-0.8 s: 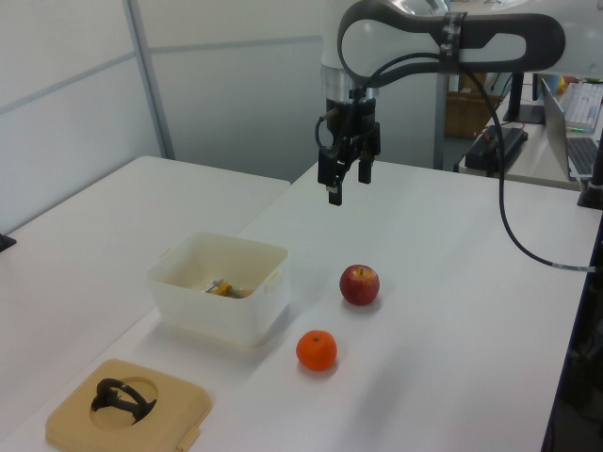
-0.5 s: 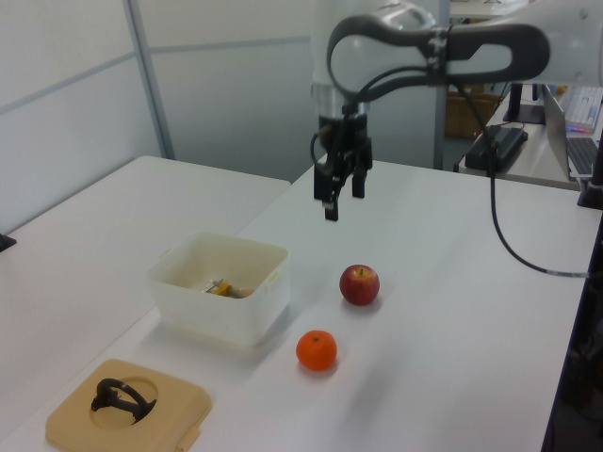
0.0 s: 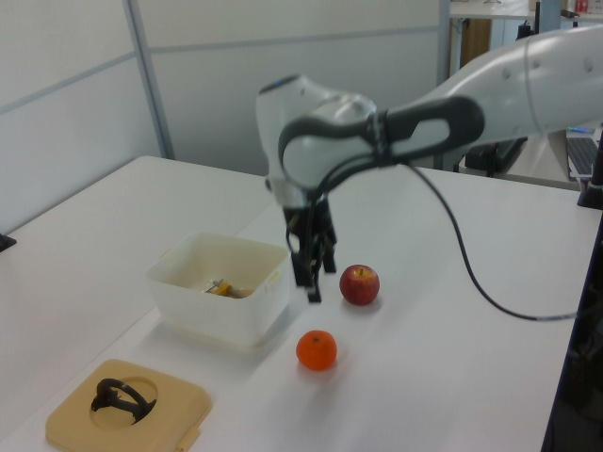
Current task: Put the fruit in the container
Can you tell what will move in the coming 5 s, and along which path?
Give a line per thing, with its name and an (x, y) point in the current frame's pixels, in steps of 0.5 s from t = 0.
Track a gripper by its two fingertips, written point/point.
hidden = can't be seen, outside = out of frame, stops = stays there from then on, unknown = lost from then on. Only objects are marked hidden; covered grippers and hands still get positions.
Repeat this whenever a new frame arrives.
orange: (317, 350) (317, 350) (316, 348) (316, 271) (276, 223) (263, 256) (252, 282) stops
red apple: (359, 284) (359, 284) (359, 284) (359, 284) (359, 284) (359, 284) (359, 284) (360, 283) (362, 278) (363, 273) (362, 269)
gripper: (331, 272)/(316, 299) (319, 325)/(309, 359) (323, 334)/(315, 363) (325, 251)/(313, 275) (286, 215)/(268, 233) (265, 222)/(239, 243) (339, 231)/(321, 257) (363, 267)/(354, 295) (373, 268)/(367, 289) (372, 277)/(369, 288) (375, 251)/(366, 276)

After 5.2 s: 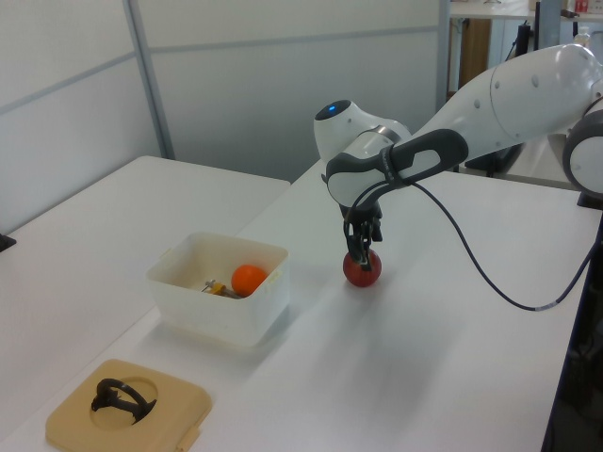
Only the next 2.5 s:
red apple: (362, 267) (360, 264) (341, 255) (297, 236) (244, 249) (227, 286)
gripper: (378, 242)/(368, 269) (375, 244)/(366, 271) (366, 251)/(357, 276) (312, 224)/(294, 247) (256, 227)/(225, 244) (276, 226)/(241, 243)

